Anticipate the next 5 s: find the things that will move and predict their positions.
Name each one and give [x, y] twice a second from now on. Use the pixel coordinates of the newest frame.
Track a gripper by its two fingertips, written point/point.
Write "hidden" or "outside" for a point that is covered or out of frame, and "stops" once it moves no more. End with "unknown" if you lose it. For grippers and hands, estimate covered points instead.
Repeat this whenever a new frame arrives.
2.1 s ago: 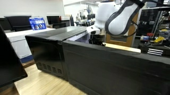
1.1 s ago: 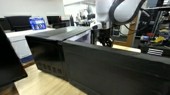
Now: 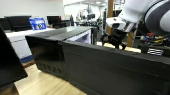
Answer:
robot gripper: [101, 50]/[117, 57] [99, 50]/[115, 58] [97, 51]/[113, 59] [95, 51]/[108, 59] [92, 50]/[103, 57] [91, 52]/[101, 59] [90, 53]/[100, 60] [92, 54]/[100, 58] [96, 55]/[97, 56] [96, 54]/[97, 55] [96, 52]/[97, 53]

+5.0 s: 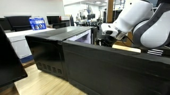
red bowl: hidden hidden hidden [87, 46] [85, 45] [83, 43] hidden hidden hidden hidden hidden
robot gripper: [96, 52]/[97, 53] [94, 49]/[96, 50] [92, 47]/[94, 48] [89, 46]/[91, 47] [87, 45]/[89, 46] [86, 43]/[88, 45] [84, 42]/[89, 46] [82, 42]/[93, 49] [85, 43]/[96, 50] [88, 45]/[99, 51] [92, 46]/[102, 52]

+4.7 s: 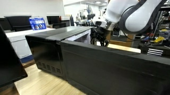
robot gripper: [90, 46]/[100, 52] [93, 46]/[103, 52] [95, 46]/[102, 52] [97, 46]/[99, 52] [96, 47]/[95, 53] [93, 47]/[91, 53] [91, 48]/[88, 53] [88, 48]/[84, 53] [84, 48]/[80, 53] [80, 46]/[76, 51] [83, 50]/[79, 56]

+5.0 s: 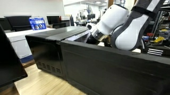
robot gripper: [83, 50]/[79, 56] [80, 50]/[76, 55] [80, 50]/[76, 56] [91, 49]/[88, 55] [100, 45]/[98, 50] [109, 35]/[106, 39] [113, 25]/[108, 28] [114, 22]/[110, 23] [112, 20]/[110, 21] [103, 20]/[100, 20] [107, 24]/[103, 24]

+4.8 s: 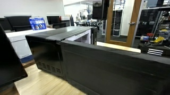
black microwave door with green handle: [118, 74] [118, 74] [118, 74] [114, 69] [105, 63] [92, 57] [82, 53] [79, 52] stops
robot gripper: [102, 20]/[97, 19] [114, 31]/[111, 31] [126, 57]/[137, 70] [129, 54]/[134, 63] [124, 46]/[124, 48] [113, 39]/[112, 40] [100, 34]/[98, 35] [93, 34]/[91, 35] [92, 35]/[90, 36] [97, 43]/[96, 44] [111, 45]/[110, 46]

